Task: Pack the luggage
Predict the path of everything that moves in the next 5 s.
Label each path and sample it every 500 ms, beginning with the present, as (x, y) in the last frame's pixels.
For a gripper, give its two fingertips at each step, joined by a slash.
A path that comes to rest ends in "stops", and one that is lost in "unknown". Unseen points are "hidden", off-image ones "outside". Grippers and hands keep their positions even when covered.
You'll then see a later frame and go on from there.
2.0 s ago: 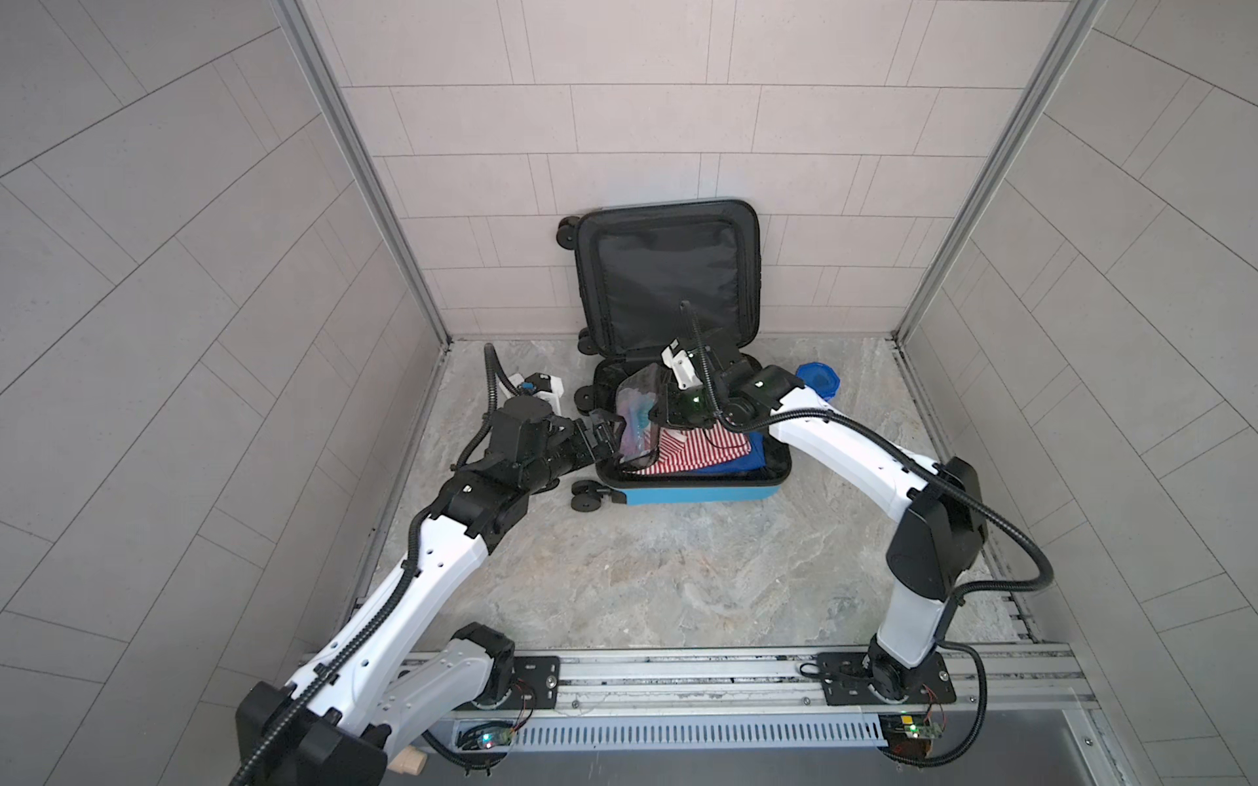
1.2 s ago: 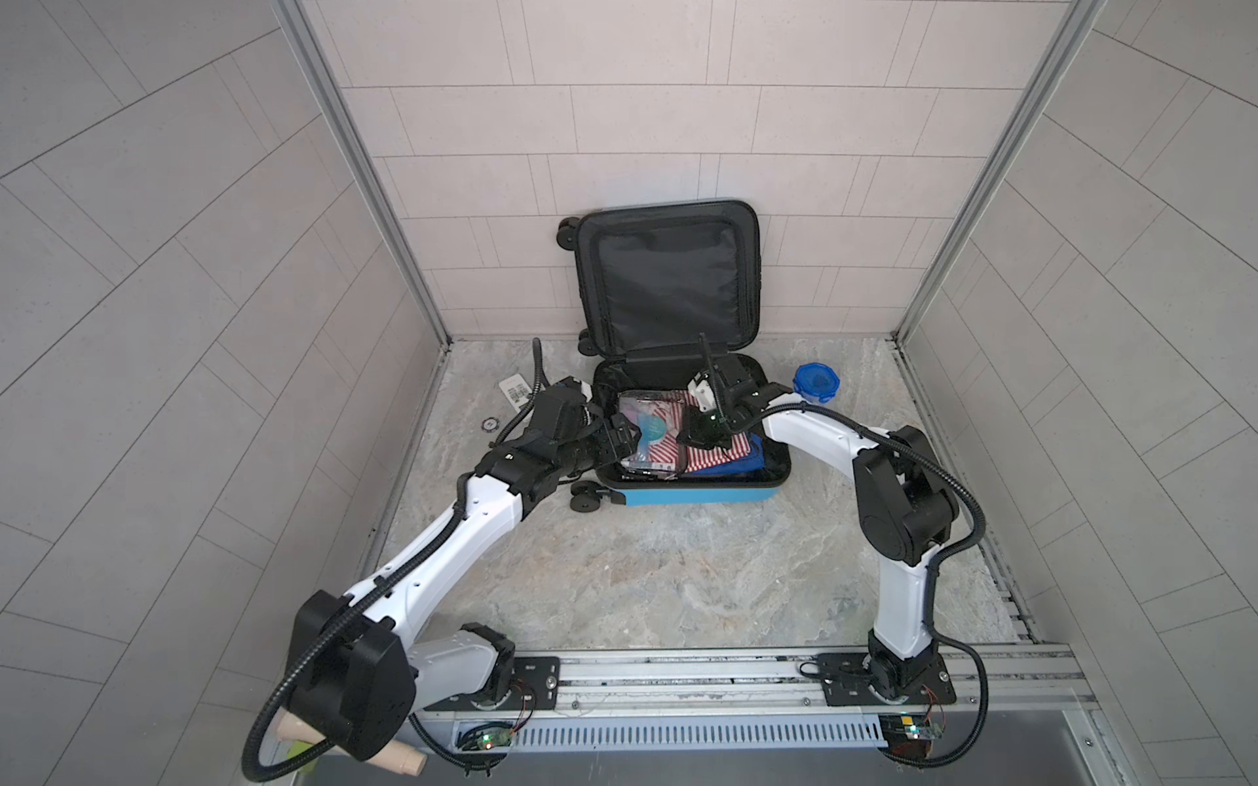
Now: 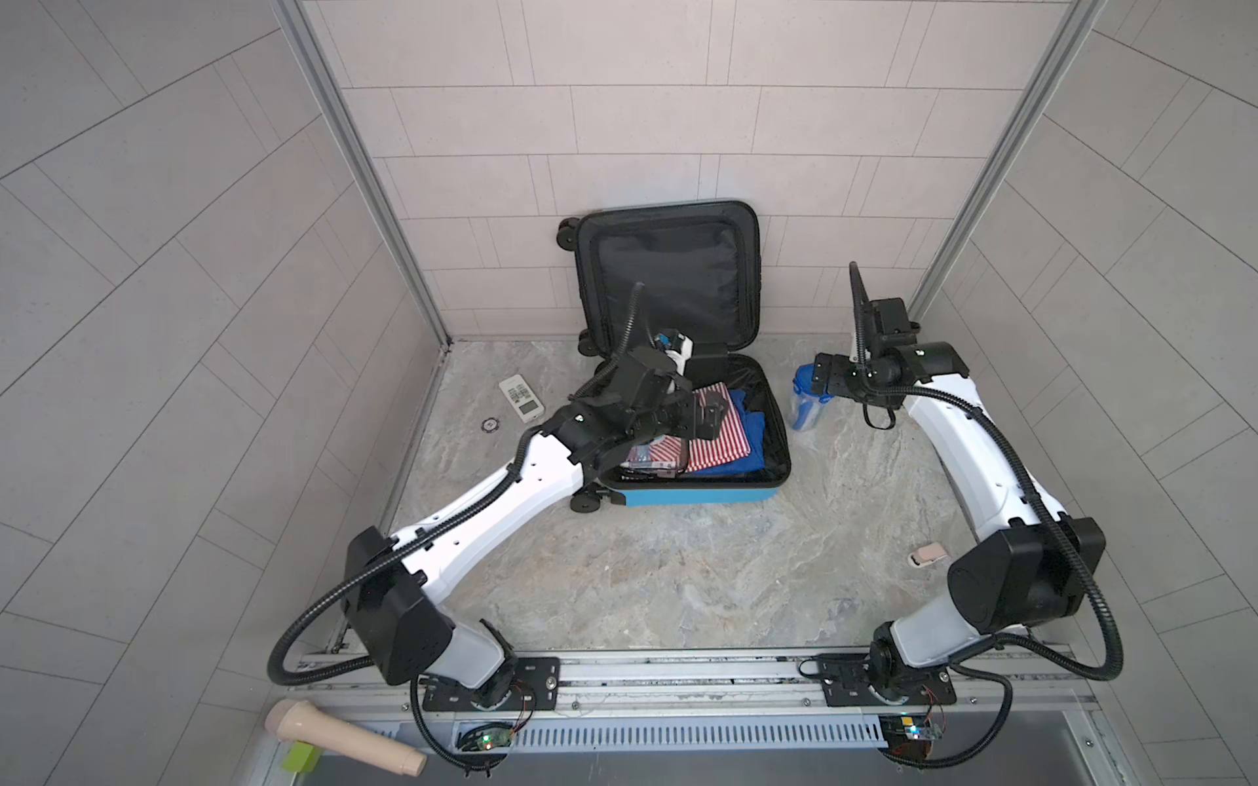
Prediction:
clear container with blue lid: (812, 395) (812, 395) (812, 395) (812, 395) (812, 395) (787, 400) (762, 406) (740, 412) (720, 419) (703, 423) (700, 416)
left gripper: (719, 399)/(714, 432) (763, 421)/(757, 454) (750, 416)/(744, 449) (736, 412)/(732, 444) (729, 411)/(725, 442) (705, 405)/(703, 435) (681, 400)/(681, 428) (671, 402)/(672, 431) (665, 406)/(667, 436) (659, 409)/(661, 441) (646, 409)/(648, 440)
right gripper: (816, 358)/(814, 391) (794, 371)/(794, 403) (790, 366)/(792, 395) (786, 360)/(789, 388) (788, 360)/(792, 385) (770, 368)/(775, 392) (751, 376)/(758, 399) (730, 378)/(738, 400) (709, 379)/(717, 400) (693, 375)/(701, 396) (697, 368)/(702, 393)

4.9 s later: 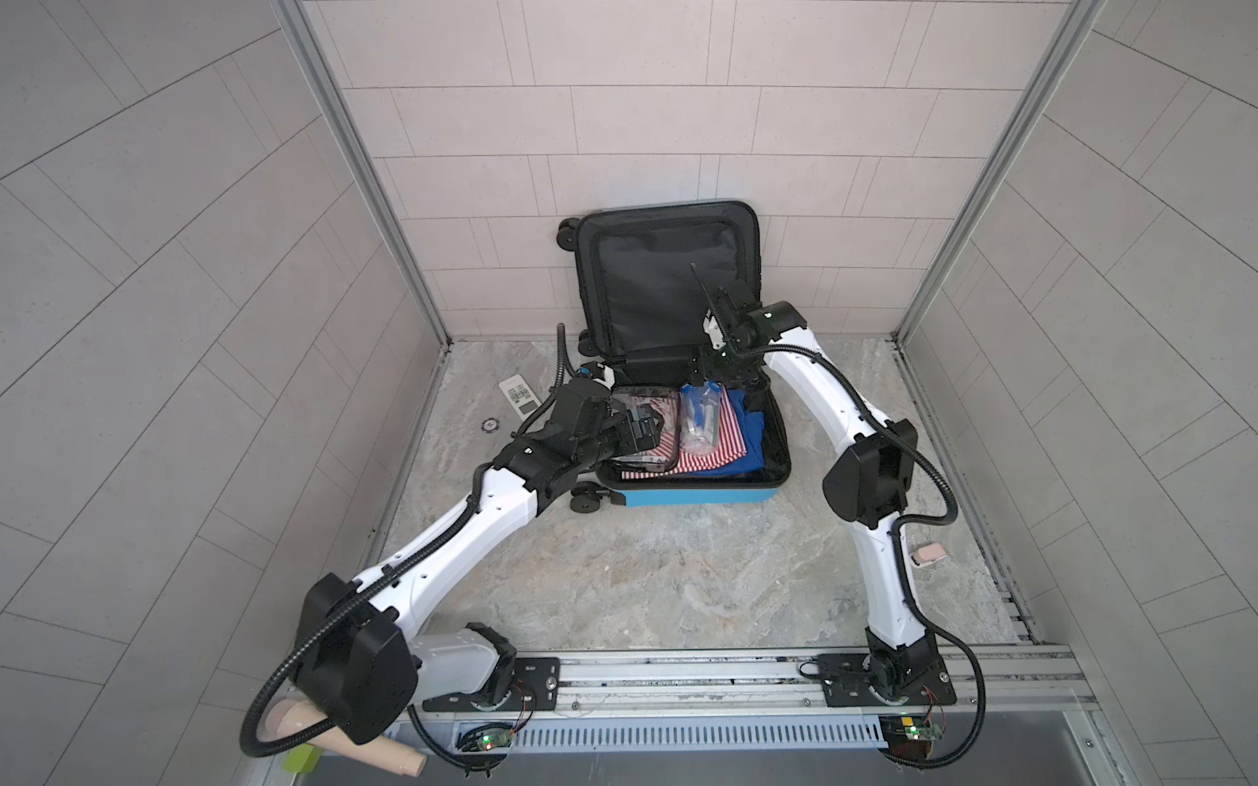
left gripper: (655, 411)/(657, 442) (613, 401)/(615, 432) (596, 389)/(600, 422) (594, 326)/(600, 365) (591, 339)/(595, 381) (589, 336)/(592, 376) (576, 308)/(580, 342) (576, 279)/(580, 309) (582, 267)/(586, 297) (586, 248)/(590, 275) (582, 246)/(586, 273)
right gripper: (700, 360)/(706, 383) (684, 403)/(690, 432) (686, 401)/(692, 430) (739, 328)/(739, 367) (770, 337)/(770, 376) (788, 328)/(787, 367) (777, 293)/(775, 328) (762, 264)/(761, 296) (752, 252)/(752, 284) (755, 238)/(755, 271) (757, 236)/(757, 269)

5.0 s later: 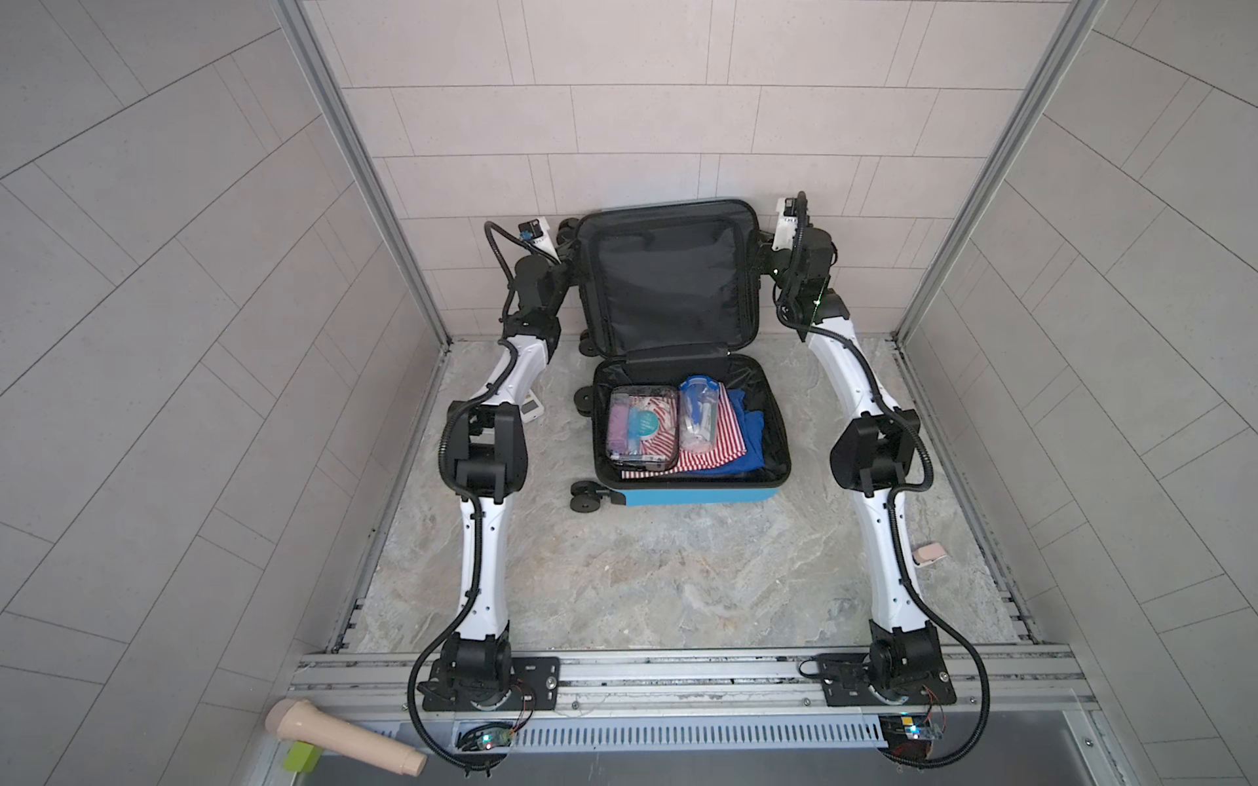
blue hard-shell suitcase: (680, 356) (682, 354) (683, 361) (684, 373) (684, 399) (680, 411) (678, 417) (678, 417) (678, 417) (690, 420) (707, 408)
left gripper: (582, 246)/(586, 273) (584, 252)/(588, 277) (586, 277)/(592, 305) (584, 313)/(594, 348) (582, 367)/(590, 413) (578, 408)/(579, 452) (566, 404)/(566, 445) (539, 352)/(546, 383) (554, 384)/(562, 413) (583, 409)/(587, 439) (634, 447)/(633, 477)
right gripper: (757, 236)/(757, 269) (765, 244)/(763, 277) (774, 276)/(771, 308) (782, 311)/(778, 345) (788, 358)/(790, 401) (814, 423)/(813, 464) (820, 452)/(817, 491) (804, 456)/(798, 491) (798, 483)/(791, 515) (800, 484)/(789, 512) (803, 443)/(791, 468)

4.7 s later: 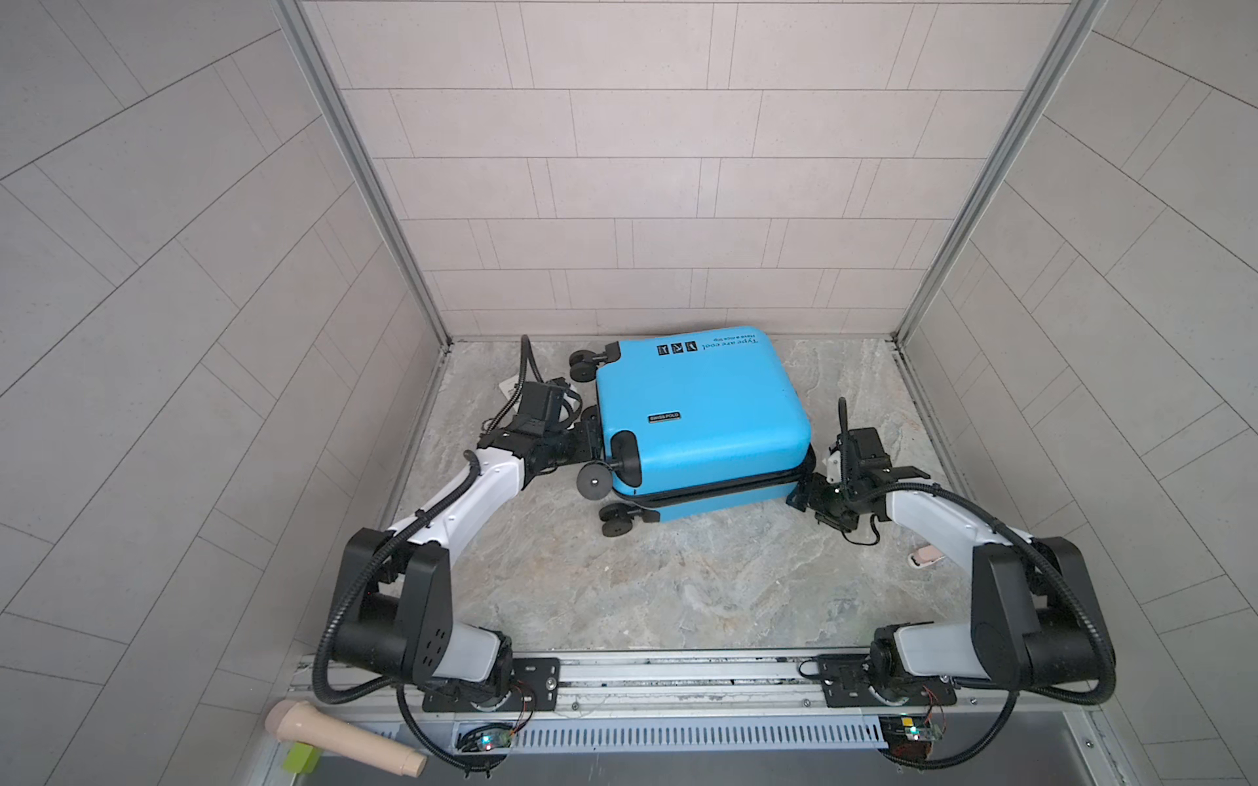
blue hard-shell suitcase: (698, 422) (714, 399) (710, 393) stops
left gripper: (598, 417)/(600, 448) (658, 468)/(655, 497) (629, 424)/(621, 468) (550, 336)/(556, 362) (572, 363)/(577, 388) (594, 390)/(597, 414) (615, 417)/(617, 440) (613, 424)/(611, 456) (584, 452)/(584, 485) (582, 472)/(582, 501) (582, 472)/(582, 501)
right gripper: (802, 477)/(790, 503) (804, 421)/(792, 444) (804, 417)/(788, 440) (810, 426)/(792, 452) (804, 412)/(792, 438) (798, 398)/(792, 423) (792, 383)/(792, 409) (818, 395)/(804, 421) (814, 470)/(796, 491) (781, 476)/(768, 499) (776, 470)/(764, 490)

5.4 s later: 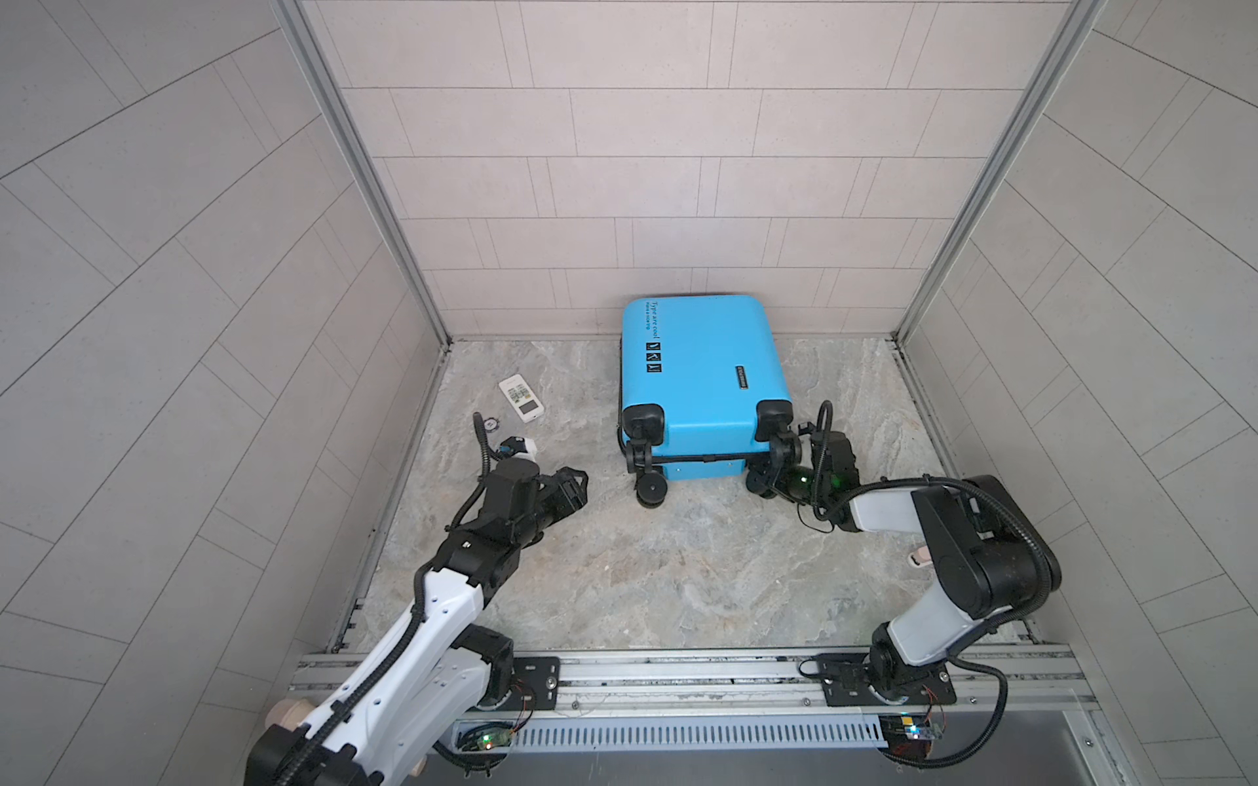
left gripper: (584, 472)/(584, 501) (588, 462)/(588, 492) (594, 424)/(595, 456) (603, 395)/(605, 426) (617, 410)/(618, 440) (631, 425)/(631, 454) (639, 436)/(635, 465) (639, 440)/(627, 474) (629, 433)/(618, 473) (602, 423)/(598, 470) (585, 429)/(587, 477)
right gripper: (773, 466)/(763, 487) (783, 464)/(772, 485) (795, 463)/(784, 490) (792, 450)/(789, 487) (793, 436)/(791, 470) (794, 421)/(793, 454) (794, 413)/(794, 445) (792, 415)/(792, 446) (787, 415)/(787, 447) (748, 423)/(753, 459) (651, 456)/(668, 492)

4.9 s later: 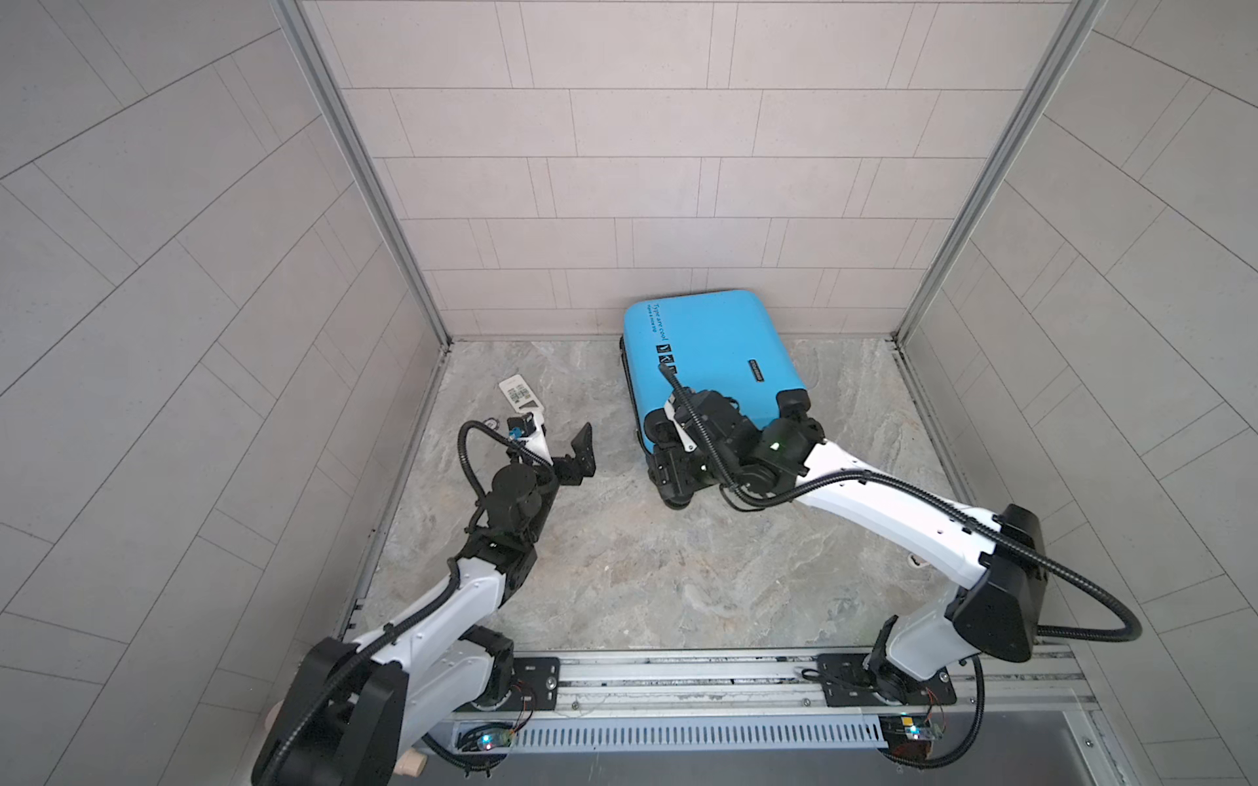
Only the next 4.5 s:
blue hard-shell suitcase: (712, 387) (710, 386) (719, 395) (729, 404) stops
left gripper: (588, 424)/(590, 472) (577, 448)/(577, 498) (612, 476)/(602, 527) (660, 494)/(638, 543) (676, 490)/(655, 537) (675, 473)/(659, 518) (681, 474)/(666, 508) stops
right gripper: (651, 456)/(668, 493) (652, 456)/(668, 489) (677, 474)/(694, 504) (700, 489)/(717, 518) stops

